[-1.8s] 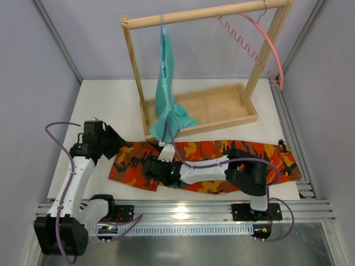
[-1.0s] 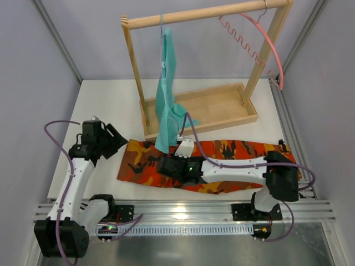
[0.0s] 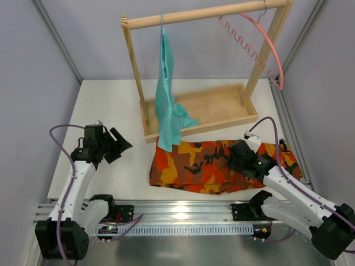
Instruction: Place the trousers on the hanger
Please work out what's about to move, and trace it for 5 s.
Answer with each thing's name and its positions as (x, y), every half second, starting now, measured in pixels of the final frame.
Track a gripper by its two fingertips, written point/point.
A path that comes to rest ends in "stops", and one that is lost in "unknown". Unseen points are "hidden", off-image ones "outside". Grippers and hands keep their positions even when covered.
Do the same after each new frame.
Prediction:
orange camouflage trousers: (221, 166) (221, 166) (220, 166) (219, 166) (219, 166) (223, 167) (223, 167) (216, 167) (194, 167) (189, 167) (189, 167)
robot's left gripper: (121, 155)/(131, 146) (139, 165)/(149, 157) (150, 164)/(155, 159) (133, 157)/(133, 157) (129, 158)/(136, 151) (139, 163)/(149, 155) (152, 169)/(161, 162) (157, 164)/(158, 164) (130, 168)/(131, 168) (119, 166)/(127, 157) (118, 158)/(130, 148)
robot's right gripper: (228, 163)/(238, 167) (224, 162)/(236, 168) (224, 162)/(233, 166) (211, 168)/(211, 169) (225, 156)/(225, 156) (239, 163)/(239, 163) (241, 163)/(241, 163) (230, 161)/(241, 167) (216, 160)/(227, 164) (203, 163)/(213, 166) (206, 163)/(206, 163)

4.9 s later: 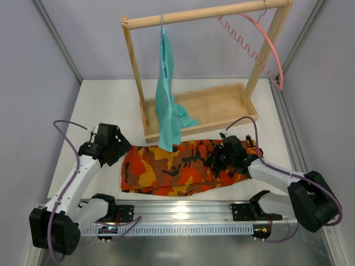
orange camouflage trousers: (189, 167) (195, 166) (200, 165) (209, 163) (211, 163) (207, 164) (193, 166) (185, 165) (188, 162) (190, 159) (194, 159)
robot's left gripper: (118, 158)/(130, 148) (116, 157)/(129, 147) (115, 154)/(128, 144) (132, 161)/(143, 152) (144, 166)/(154, 157) (153, 162)/(153, 162) (131, 160)/(131, 160) (124, 162)/(124, 162) (115, 161)/(126, 151) (120, 160)/(132, 151) (128, 160)/(139, 150)
robot's right gripper: (205, 164)/(205, 164) (219, 157)/(219, 157) (239, 150)/(240, 150) (256, 147)/(256, 147) (257, 148)/(257, 148) (251, 151)/(251, 151) (234, 155)/(239, 158) (220, 154)/(227, 158) (226, 146)/(226, 146) (231, 142)/(231, 142) (243, 142)/(243, 142)

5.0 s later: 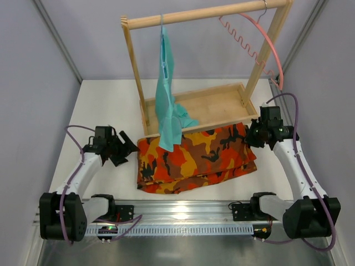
robot's left gripper: (128, 160)/(139, 150) (131, 163)/(141, 153) (133, 163)/(143, 153) (135, 161)/(145, 152) (136, 156)/(145, 147) (141, 154)/(144, 151) (143, 153)/(144, 152) (143, 153)/(144, 152) (143, 154)/(144, 153) (142, 158)/(143, 157) (136, 159)/(141, 155)
robot's right gripper: (243, 142)/(244, 142) (245, 148)/(247, 149) (248, 144)/(253, 146) (241, 150)/(247, 152) (205, 161)/(211, 158) (140, 189)/(146, 177) (143, 181)/(147, 171) (141, 183)/(144, 175) (144, 179)/(144, 179) (145, 183)/(145, 183) (144, 197)/(145, 194)

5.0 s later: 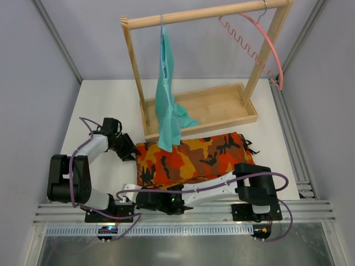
orange camouflage trousers: (192, 165) (192, 165) (192, 165) (191, 164) (188, 164) (178, 164) stops
robot's left gripper: (136, 158)/(141, 154) (131, 157)/(138, 152) (125, 150)/(133, 143) (134, 163)/(139, 158) (134, 157)/(135, 156) (114, 155)/(127, 147) (122, 130)/(137, 120) (134, 134)/(146, 131) (136, 139)/(147, 137) stops
robot's right gripper: (144, 199)/(145, 195) (143, 177)/(145, 174) (146, 182)/(149, 179) (172, 184)/(175, 182) (171, 186)/(176, 183) (184, 176)/(194, 175) (233, 109)/(252, 110) (268, 52)/(290, 54) (259, 62)/(277, 59) (257, 67)/(264, 66) (252, 60)/(253, 60)

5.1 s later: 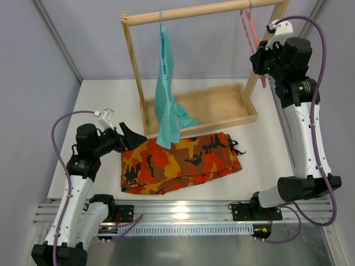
pink hanger: (254, 43) (250, 43) (253, 47) (245, 78) (207, 142) (202, 147) (201, 146) (204, 149) (206, 150) stops
robot's left gripper: (135, 139)/(146, 138) (136, 139)/(146, 138) (135, 139)/(146, 136) (132, 139)/(145, 132) (134, 150)/(145, 142) (135, 151)/(145, 145) (157, 159)/(168, 159) (175, 147)/(188, 148) (184, 137)/(199, 135) (191, 133)/(201, 132) (198, 133)/(199, 133)
robot's right gripper: (251, 57)/(253, 57) (247, 56)/(249, 56) (249, 55)/(250, 54) (245, 96)/(246, 96) (201, 158)/(202, 158) (197, 169)/(197, 168) (193, 167)/(194, 167) (194, 169)/(195, 169) (196, 172)/(197, 172) (196, 170)/(196, 170) (197, 173)/(198, 172)

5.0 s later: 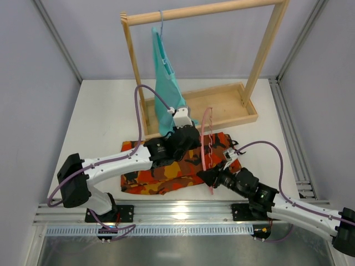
pink hanger: (207, 149) (207, 149) (207, 148) (204, 153) (204, 155) (210, 155) (214, 158) (211, 162) (204, 163) (198, 158) (196, 158)
robot's left gripper: (198, 134)/(199, 134) (194, 134)/(202, 134) (190, 132)/(203, 131) (198, 132)/(198, 132) (199, 133)/(199, 133) (201, 134)/(201, 134) (195, 135)/(209, 135) (174, 130)/(196, 128) (136, 132)/(154, 124) (121, 151)/(136, 141) (118, 165)/(131, 154)
robot's right gripper: (197, 173)/(199, 172) (198, 176)/(198, 176) (198, 175)/(198, 174) (197, 178)/(198, 177) (200, 165)/(210, 163) (203, 154)/(210, 153) (207, 156)/(208, 156) (203, 165)/(204, 165) (195, 161)/(196, 160) (192, 152)/(193, 152) (193, 156)/(194, 157)

